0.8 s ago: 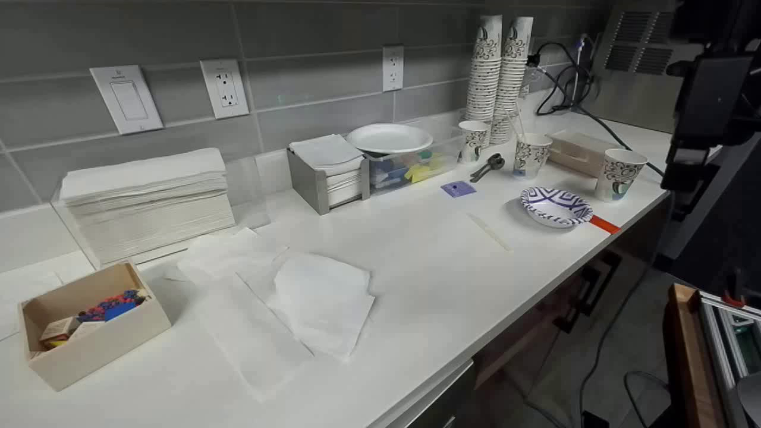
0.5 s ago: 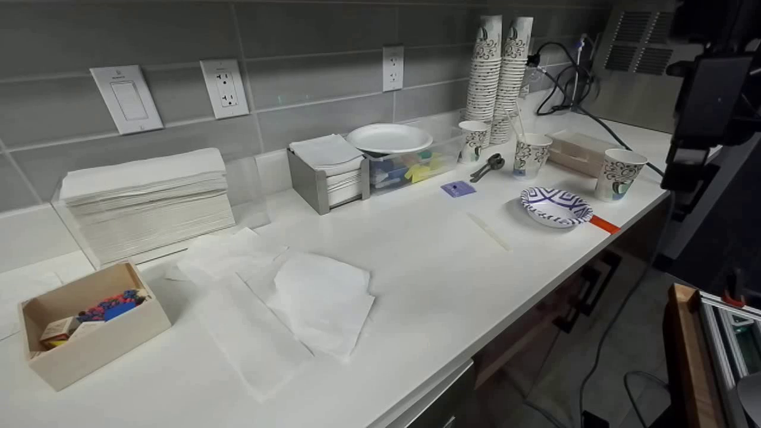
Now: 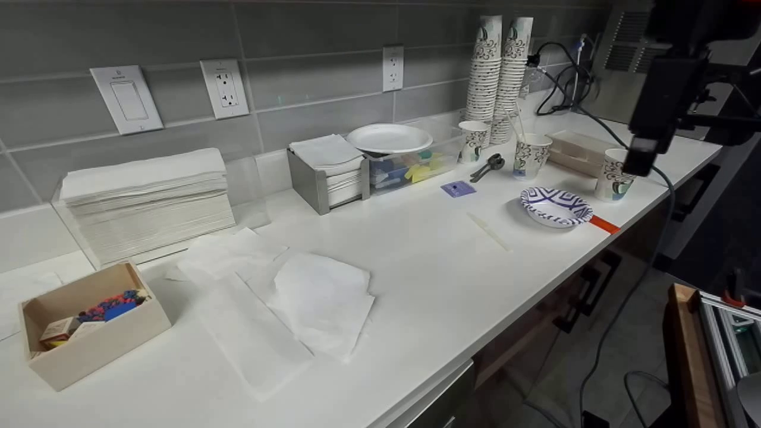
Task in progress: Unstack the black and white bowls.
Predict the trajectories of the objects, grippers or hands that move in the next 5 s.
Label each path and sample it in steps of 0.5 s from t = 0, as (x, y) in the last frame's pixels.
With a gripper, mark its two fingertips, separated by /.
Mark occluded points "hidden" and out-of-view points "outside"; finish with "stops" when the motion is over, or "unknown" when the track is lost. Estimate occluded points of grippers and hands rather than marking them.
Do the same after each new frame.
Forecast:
gripper: (650, 152)/(633, 173) (580, 144)/(542, 153) (562, 166)/(524, 173) (561, 184)/(526, 191) (548, 202)/(524, 206) (542, 208)/(523, 212) (538, 209)/(522, 211) (533, 206)/(519, 207) (535, 206)/(520, 207) (532, 209)/(525, 209) (531, 207)/(527, 207)

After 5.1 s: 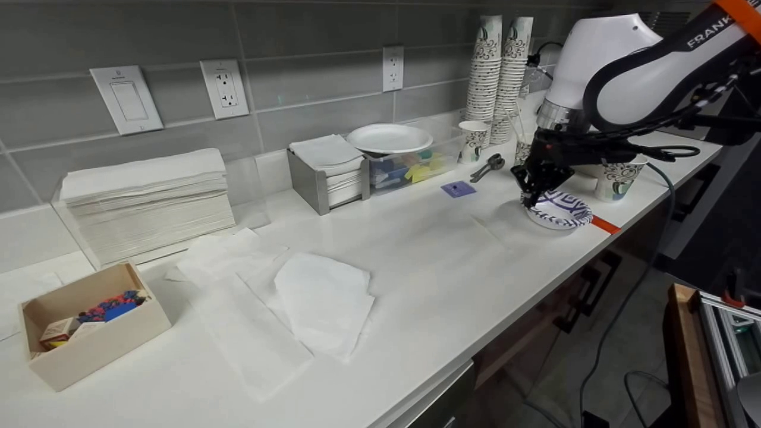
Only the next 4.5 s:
patterned paper bowl: (558, 209) (558, 203) (558, 187) (527, 178) (480, 182) (470, 183) (430, 207) (397, 227) stops
gripper: (530, 205)/(527, 206) (536, 192)/(534, 192) (535, 176)/(534, 176) (514, 174)/(513, 175) (471, 191)/(470, 192) (466, 190)/(465, 191) (434, 221)/(434, 223) (398, 236)/(399, 242) (403, 228)/(401, 259) (465, 169)/(447, 203)

